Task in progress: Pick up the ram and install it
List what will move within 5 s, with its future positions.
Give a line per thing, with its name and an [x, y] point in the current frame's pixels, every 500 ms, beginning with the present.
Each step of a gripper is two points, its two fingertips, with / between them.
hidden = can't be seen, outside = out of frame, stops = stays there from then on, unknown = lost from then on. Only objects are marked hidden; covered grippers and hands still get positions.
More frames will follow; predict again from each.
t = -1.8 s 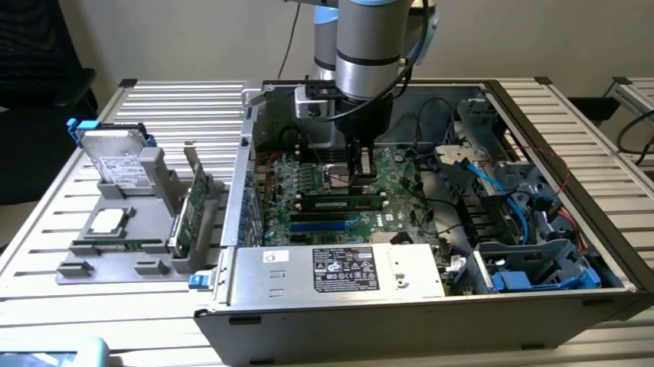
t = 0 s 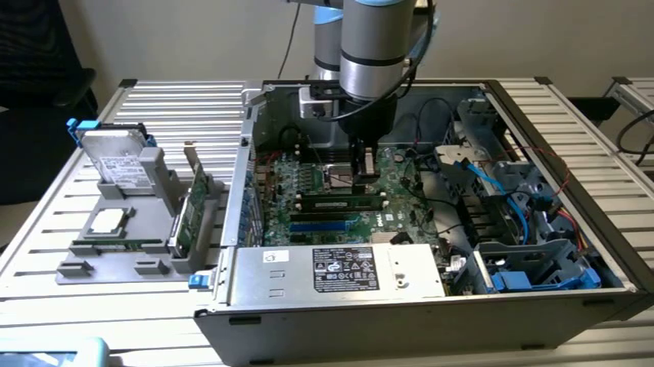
gripper: [360, 192]/[360, 192] [364, 193]/[364, 193] [364, 195]/[364, 195] [364, 195]/[365, 195] [365, 195]/[366, 196] [366, 196]/[366, 197] [366, 198]/[366, 198] [365, 199]/[366, 199] [364, 194]/[364, 194] [355, 194]/[355, 194] [345, 194]/[345, 194]

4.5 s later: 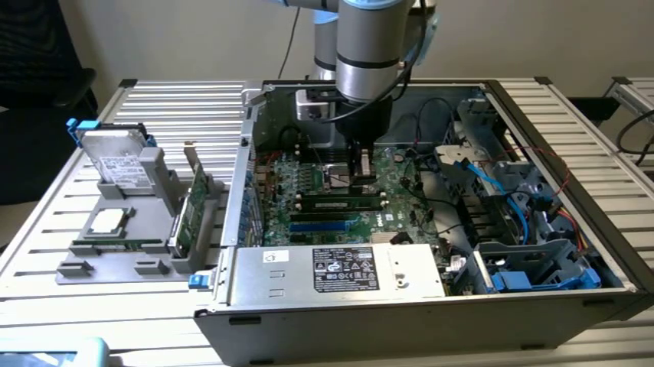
gripper: [355, 194]/[355, 194] [345, 194]/[345, 194] [334, 194]/[334, 195] [323, 195]/[323, 195] [322, 195]/[322, 195] stops

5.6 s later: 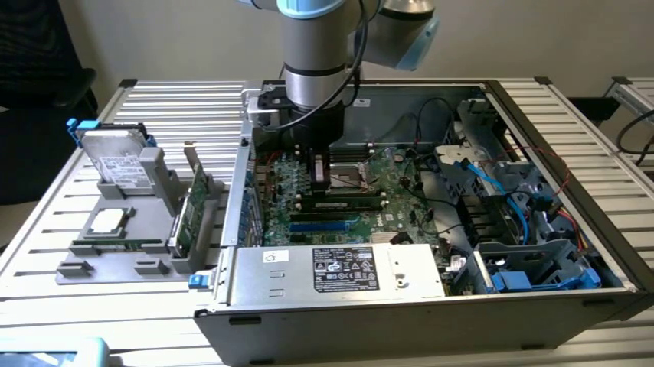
gripper: [318, 198]/[318, 198] [318, 199]/[318, 200] [318, 200]/[318, 200] [320, 195]/[320, 195] [327, 194]/[327, 194] [335, 193]/[335, 193] [342, 192]/[342, 192] stops

